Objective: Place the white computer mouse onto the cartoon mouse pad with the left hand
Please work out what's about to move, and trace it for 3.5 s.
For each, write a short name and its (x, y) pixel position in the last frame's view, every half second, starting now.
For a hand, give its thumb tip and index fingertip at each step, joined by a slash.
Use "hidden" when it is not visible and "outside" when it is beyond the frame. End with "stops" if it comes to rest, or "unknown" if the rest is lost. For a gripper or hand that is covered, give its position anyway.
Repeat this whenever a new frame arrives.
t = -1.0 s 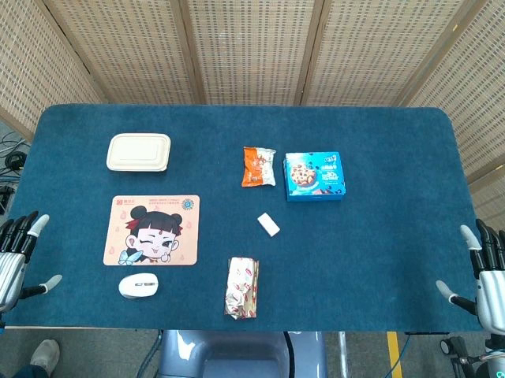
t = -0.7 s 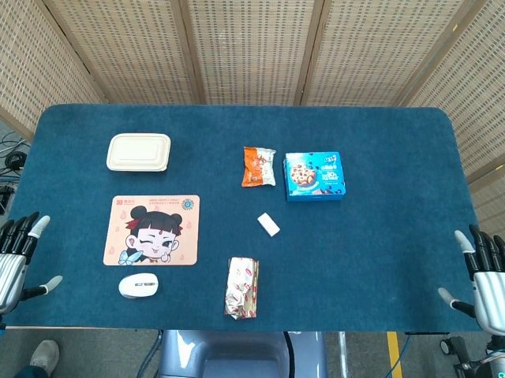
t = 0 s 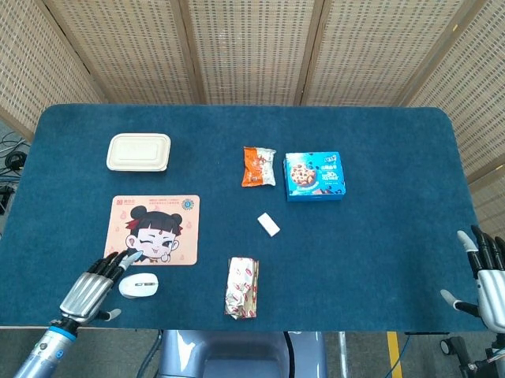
white computer mouse: (138, 285) (138, 286) (135, 278) (129, 251) (132, 232) (146, 232) (153, 229) (156, 228)
left robot hand: (120, 311)/(141, 253) (134, 307)/(147, 260) (139, 293)/(143, 259) (137, 263)/(132, 231) (143, 238)/(130, 215) (158, 235)/(141, 213) (164, 235)/(141, 204) (152, 222)/(127, 177)

